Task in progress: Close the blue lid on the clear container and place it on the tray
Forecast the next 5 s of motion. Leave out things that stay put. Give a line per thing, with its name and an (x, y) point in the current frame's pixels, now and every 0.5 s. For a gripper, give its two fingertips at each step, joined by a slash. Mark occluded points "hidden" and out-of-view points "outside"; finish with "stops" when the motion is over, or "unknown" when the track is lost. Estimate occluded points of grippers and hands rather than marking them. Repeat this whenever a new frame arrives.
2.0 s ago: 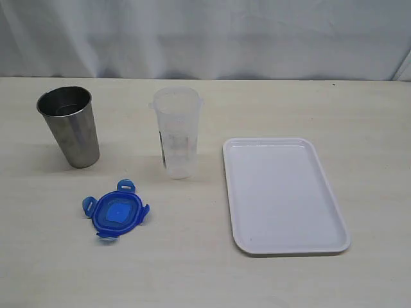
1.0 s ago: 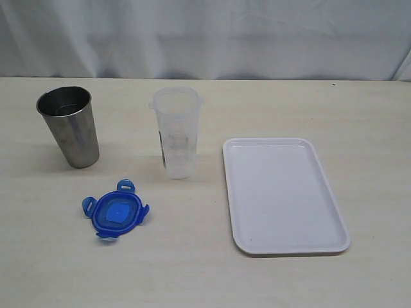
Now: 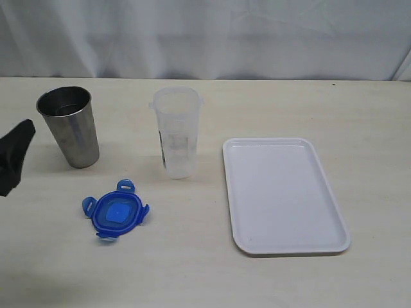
stainless steel cup: (71, 126) (71, 126) (71, 126) (71, 126) (71, 126) (71, 126) (71, 126) (72, 127) (74, 128) (76, 124) (76, 115)
robot's left gripper: outside/(29, 126) (32, 123)/(84, 143) (45, 123)/(93, 138) (51, 113)/(97, 127) (55, 112)/(100, 126) (59, 113)/(103, 128) (62, 107)/(105, 121) (62, 107)/(105, 121) (66, 109)/(100, 119) (70, 110)/(103, 120) (71, 95)/(104, 106)

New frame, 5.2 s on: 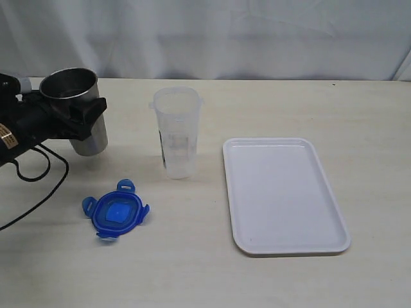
stainless steel cup: (76, 111) (103, 78) (122, 68) (138, 60) (140, 60) (142, 59) stops
robot's left gripper: (71, 89)/(104, 100) (99, 56)/(133, 72) (130, 38)/(162, 60) (136, 38)/(166, 66) (139, 34)/(165, 71) (142, 33)/(164, 74) (143, 32)/(163, 75) stops

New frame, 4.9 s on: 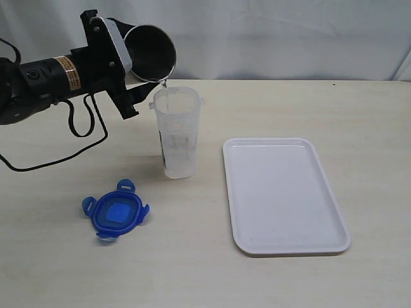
stainless steel cup: (143, 58) (143, 58) (143, 58) (143, 59) (141, 61) (141, 61) (141, 61) (141, 60) (132, 68) (123, 75) (95, 76)
robot's left gripper: (144, 31)/(161, 76) (144, 31)/(160, 77) (144, 31)/(160, 77) (144, 31)/(160, 77) (143, 32)/(160, 78) (141, 36)/(158, 80) (143, 35)/(156, 81) (143, 35)/(156, 81) (145, 39)/(165, 81) (119, 52)/(150, 76) (85, 61)/(117, 68)

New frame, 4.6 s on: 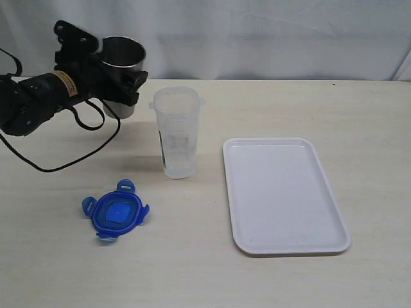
stainless steel cup: (121, 76) (89, 76) (62, 78) (61, 81) (61, 84) stops
robot's left gripper: (111, 55)/(144, 73) (82, 61)/(115, 68) (45, 61)/(78, 65) (51, 69)/(83, 75) (51, 69)/(83, 75) (49, 70)/(88, 78) (48, 89)/(89, 96) (39, 102)/(81, 107) (23, 121)/(67, 123) outside/(37, 115) outside

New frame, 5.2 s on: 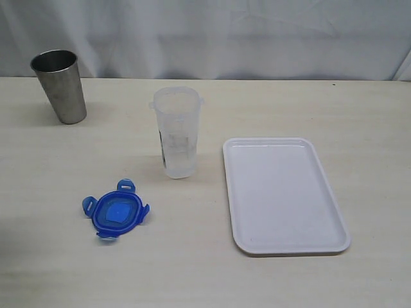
robot's left gripper: outside outside/(12, 169) outside/(41, 175) (36, 209)/(69, 204) (69, 188)/(82, 188) (90, 204)/(105, 207) (86, 183)/(107, 194) (80, 190)/(98, 200) (81, 203)/(98, 211) (81, 204)/(98, 212) (78, 198)/(96, 206)

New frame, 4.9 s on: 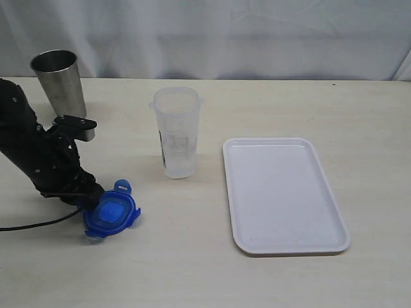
blue clip lid: (110, 211) (110, 211) (108, 214) (107, 213) (96, 169) (90, 71) (123, 15) (158, 25) (166, 36) (171, 38) (183, 47)
robot's left gripper: (80, 199)/(98, 207) (76, 196)/(94, 202) (83, 203)/(93, 206) (88, 206)/(91, 207) (83, 170)/(84, 171) (52, 37)/(54, 38) outside (143, 13)/(144, 15) (156, 17)/(156, 20) (162, 19)/(163, 22) (169, 32)/(170, 34)

